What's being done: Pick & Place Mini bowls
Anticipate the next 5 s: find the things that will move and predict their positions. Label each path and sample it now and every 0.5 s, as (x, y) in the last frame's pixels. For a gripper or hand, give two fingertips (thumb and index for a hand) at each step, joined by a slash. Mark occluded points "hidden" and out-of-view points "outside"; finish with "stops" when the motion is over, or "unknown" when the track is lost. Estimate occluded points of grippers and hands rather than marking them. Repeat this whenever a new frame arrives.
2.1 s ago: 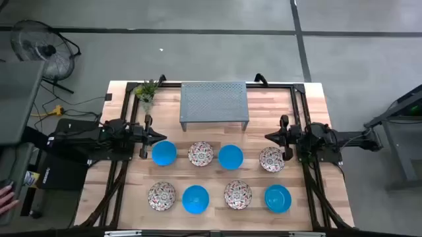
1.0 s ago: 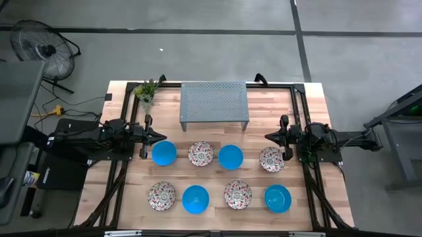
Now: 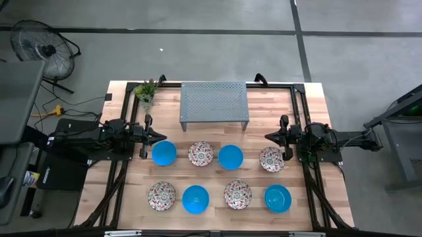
robot's right gripper: (264, 136)/(264, 136) (264, 136)/(264, 136) (264, 136)/(264, 136) (264, 136)/(264, 136) (264, 136)/(264, 136) (264, 136)/(264, 136) (264, 136)/(264, 136) (267, 133)/(267, 132) (265, 128)/(265, 128) (265, 131)/(265, 131) (277, 139)/(277, 139)

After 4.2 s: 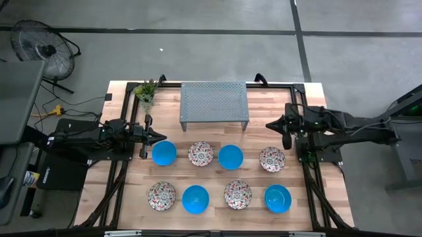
floral patterned mini bowl: (272, 159) (272, 159) (272, 159) (272, 159) (272, 159) (272, 159) (271, 160) (265, 155) (253, 134) (247, 120) (242, 109)
robot's right gripper: (265, 126)/(265, 126) (267, 133)/(267, 133) (280, 145)/(281, 144) (281, 152)/(289, 149) (279, 157)/(287, 155) (281, 158)/(285, 156) (282, 157)/(283, 157) (277, 151)/(277, 151) (263, 129)/(263, 129) (253, 117)/(253, 117) (246, 102)/(246, 102)

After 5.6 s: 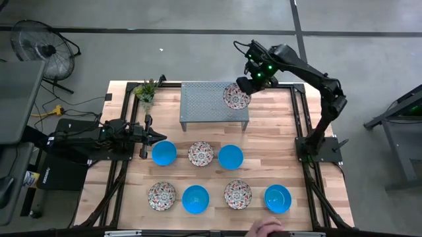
hand on the right: (269, 236)/(283, 228) (268, 236)/(279, 221) (265, 236)/(276, 222) (259, 234)/(268, 220) (260, 234)/(269, 220) (262, 234)/(271, 220) outside outside outside outside outside
robot's right gripper: (247, 95)/(247, 95) (246, 96)/(246, 96) (245, 93)/(245, 93) (243, 97)/(243, 97) (242, 97)/(243, 97) (241, 96)/(245, 96) (251, 98)/(256, 97) (270, 120)/(276, 116) (288, 156)/(293, 153) (285, 180)/(289, 176) (286, 189)/(288, 185)

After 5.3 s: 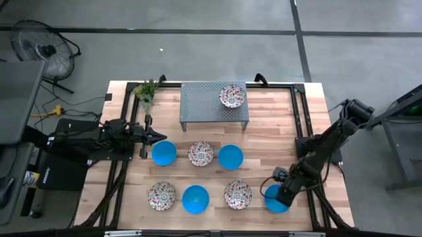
blue mini bowl: (278, 198) (278, 198) (274, 198) (271, 197) (262, 189) (253, 180) (244, 172) (241, 167) (241, 165) (241, 162) (241, 161)
robot's left gripper: (167, 138)/(167, 138) (167, 138)/(167, 138) (167, 138)/(167, 138) (167, 137)/(167, 137) (167, 133)/(167, 133) (167, 129)/(167, 129) (167, 131)/(167, 136) (167, 130)/(167, 135) (192, 141)/(190, 145) (218, 153)/(214, 155) (230, 160)/(227, 160)
robot's right gripper: (283, 194)/(286, 189) (282, 192)/(284, 189) (284, 193)/(284, 193) (280, 193)/(280, 193) (272, 185)/(272, 185) (263, 177)/(263, 177) (255, 171)/(255, 171) (248, 162)/(248, 162) (245, 159)/(245, 159) (250, 159)/(250, 159) (252, 161)/(252, 161)

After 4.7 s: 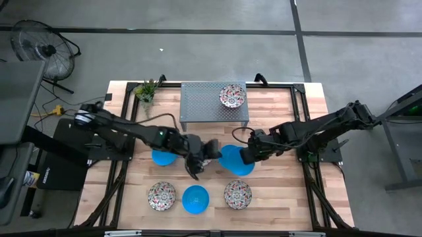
blue mini bowl: (241, 161) (241, 161) (242, 161) (243, 161) (244, 161) (245, 161) (247, 159) (252, 156) (260, 153) (257, 146) (252, 137)
robot's left gripper: (222, 157)/(219, 158) (233, 161)/(229, 161) (228, 160)/(225, 159) (231, 158)/(227, 157) (230, 159)/(227, 157) (230, 158)/(227, 160) (231, 158)/(229, 163) (233, 156)/(233, 162) (237, 151)/(238, 156) (240, 144)/(242, 149) (239, 139)/(241, 144)
robot's right gripper: (251, 159)/(251, 159) (252, 160)/(252, 160) (251, 158)/(251, 158) (252, 159)/(252, 159) (254, 160)/(254, 160) (255, 158)/(255, 158) (256, 154)/(256, 154) (261, 151)/(261, 151) (273, 146)/(273, 146) (268, 137)/(268, 137) (263, 129)/(263, 129)

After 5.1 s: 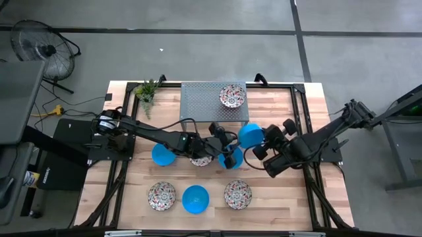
blue mini bowl: (251, 136) (248, 135) (246, 135) (243, 138) (241, 140) (238, 142) (226, 136) (204, 113) (202, 104) (200, 95) (200, 96)
robot's left gripper: (239, 138)/(241, 143) (237, 133)/(239, 138) (233, 126)/(237, 131) (232, 127)/(235, 130) (232, 128)/(232, 128) (232, 129)/(232, 129) (221, 122)/(221, 122) (202, 100)/(202, 100) (196, 84)/(196, 84) (199, 86)/(199, 86) (201, 87)/(201, 87)
robot's right gripper: (262, 128)/(262, 128) (259, 128)/(259, 128) (255, 133)/(255, 133) (253, 135)/(253, 135) (252, 136)/(252, 136) (251, 141)/(256, 133) (263, 143)/(268, 137) (263, 153)/(268, 147) stops

